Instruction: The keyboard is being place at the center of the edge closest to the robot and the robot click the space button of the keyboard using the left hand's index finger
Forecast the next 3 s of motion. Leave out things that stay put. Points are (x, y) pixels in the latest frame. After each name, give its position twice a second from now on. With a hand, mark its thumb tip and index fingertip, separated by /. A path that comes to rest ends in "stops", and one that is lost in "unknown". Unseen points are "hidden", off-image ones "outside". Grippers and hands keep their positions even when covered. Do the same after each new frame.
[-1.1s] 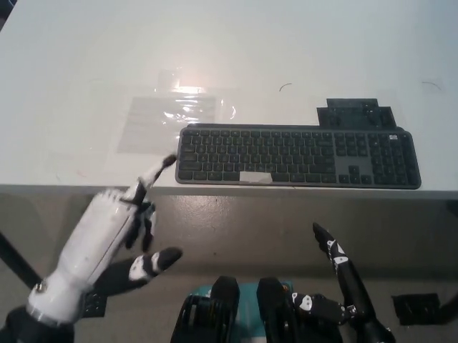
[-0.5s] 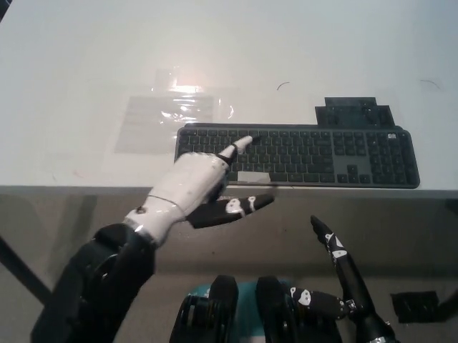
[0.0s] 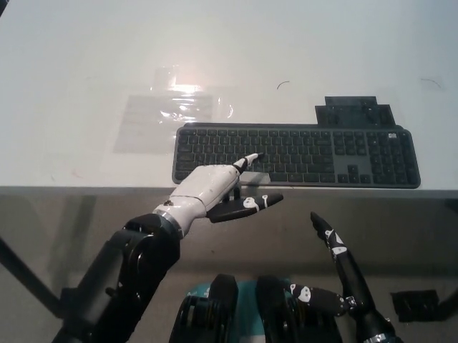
left robot hand: (282, 197)/(263, 154) (276, 210)/(255, 174) (281, 215)/(258, 174) (300, 241)/(285, 179) (256, 245)/(248, 166) (188, 269)/(189, 209) (168, 274)/(174, 237)
right robot hand: (280, 286)/(312, 214) (280, 284)/(312, 212) (280, 276)/(311, 205) (280, 278)/(312, 207) (280, 279)/(313, 209) stops

